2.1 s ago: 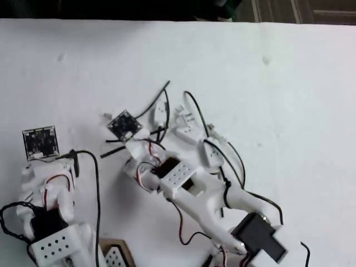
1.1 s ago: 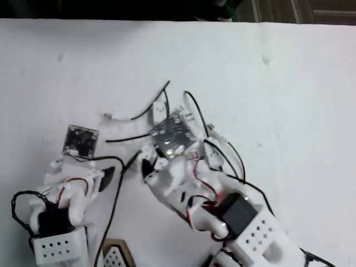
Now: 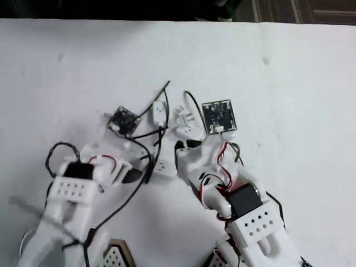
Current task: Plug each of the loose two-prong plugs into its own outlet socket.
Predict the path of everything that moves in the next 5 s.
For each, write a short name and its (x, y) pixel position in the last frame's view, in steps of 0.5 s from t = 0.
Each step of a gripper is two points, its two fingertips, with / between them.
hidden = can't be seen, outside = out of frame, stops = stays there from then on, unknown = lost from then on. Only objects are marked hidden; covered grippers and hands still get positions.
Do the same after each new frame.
white outlet socket with black cord: (160, 113) (160, 112) (159, 114) (143, 109) (131, 101) (129, 98) (131, 92) (136, 88) hidden hidden hidden
left gripper: (130, 160)/(142, 174) (136, 149)/(144, 164) (139, 140)/(147, 151) (129, 117)/(139, 126) (122, 98)/(132, 110) (120, 93)/(128, 107) (123, 85)/(131, 98) (124, 77)/(129, 87) (131, 77)/(137, 87) (140, 82)/(151, 94) (150, 87)/(166, 102)
right gripper: (179, 141)/(187, 141) (179, 141)/(187, 141) (179, 142)/(188, 142) (179, 143)/(188, 142) (179, 142)/(187, 142) (179, 142)/(187, 142) (179, 142)/(187, 142) (179, 143)/(187, 143) (185, 141)/(194, 141) (195, 136)/(204, 136) (204, 132)/(214, 132)

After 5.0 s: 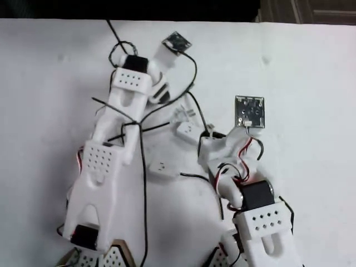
left gripper: (150, 87)/(166, 102) (151, 85)/(166, 98) (151, 83)/(167, 94) (142, 94)/(156, 107) (130, 135)/(143, 148) (126, 162)/(139, 175) (125, 164)/(141, 180) (119, 156)/(135, 169) (111, 147)/(128, 156) (81, 152)/(100, 156) (80, 157)/(100, 161)
right gripper: (204, 132)/(214, 132) (204, 132)/(214, 132) (204, 132)/(214, 132) (204, 132)/(214, 132) (204, 132)/(214, 132) (204, 132)/(214, 132) (204, 132)/(214, 132) (200, 133)/(210, 133) (199, 134)/(207, 133) (200, 145)/(209, 140) (216, 123)/(225, 122)

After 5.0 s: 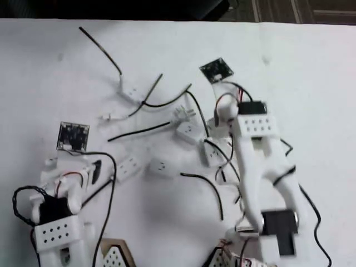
white two-prong plug with black cord: (218, 131) (221, 131) (225, 131) (226, 132) hidden (248, 133) (250, 145) (253, 160) (256, 171) (257, 175) (258, 176)
right gripper: (216, 123)/(225, 122) (224, 133)/(236, 132) (233, 143)/(246, 143) (228, 145)/(241, 144) (222, 141)/(233, 140) (237, 137)/(247, 136) (247, 144)/(257, 148) (249, 157)/(260, 162) (251, 169)/(262, 170) (257, 177)/(266, 174) (258, 178)/(266, 175)

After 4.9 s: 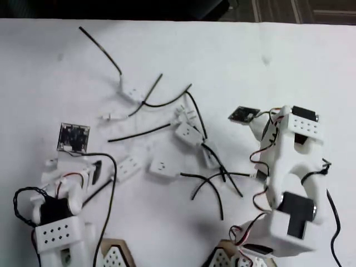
white two-prong plug with black cord: (258, 176) (259, 176) (259, 182) (258, 184) (258, 185) (258, 180) (259, 161) (261, 153) (263, 156) (263, 171) (256, 176)
right gripper: (258, 178)/(266, 175) (255, 178)/(265, 175) (259, 184)/(267, 179) (257, 186)/(266, 181) (256, 187)/(265, 183) (255, 182)/(264, 178) (256, 165)/(265, 160) (257, 157)/(266, 154) (258, 160)/(268, 158) (258, 171)/(268, 170) (251, 175)/(262, 173)

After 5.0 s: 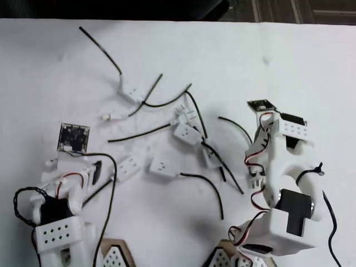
white two-prong plug with black cord: (256, 176) (250, 183) (248, 184) (246, 189) (244, 197) (244, 188) (246, 177) (247, 170) (248, 167) hidden hidden
right gripper: (251, 175)/(262, 173) (246, 183)/(256, 180) (244, 185)/(254, 182) (241, 192)/(251, 188) (239, 198)/(250, 195) (237, 194)/(250, 189) (238, 184)/(251, 180) (242, 176)/(254, 172) (239, 174)/(251, 168) (232, 171)/(244, 166) (227, 169)/(239, 165)

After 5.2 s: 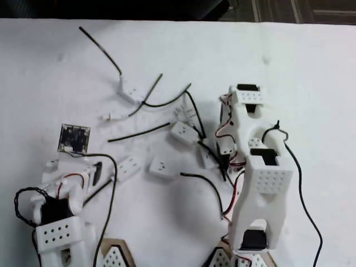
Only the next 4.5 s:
white two-prong plug with black cord: hidden hidden hidden hidden hidden (225, 158) (224, 145) hidden hidden hidden
left gripper: (80, 159)/(101, 162) (80, 159)/(101, 162) (80, 159)/(101, 162) (80, 159)/(101, 162) (80, 159)/(101, 162) (76, 154)/(98, 155) (70, 140)/(98, 138) (90, 126)/(128, 131) (126, 142)/(164, 164) (123, 145)/(159, 167)
right gripper: (225, 169)/(236, 165) (225, 168)/(236, 165) (225, 167)/(236, 164) (224, 163)/(235, 161) (222, 163)/(232, 160) (220, 157)/(230, 154) (215, 150)/(225, 146) (196, 166)/(204, 159) (175, 192)/(184, 185) (165, 195)/(173, 187)

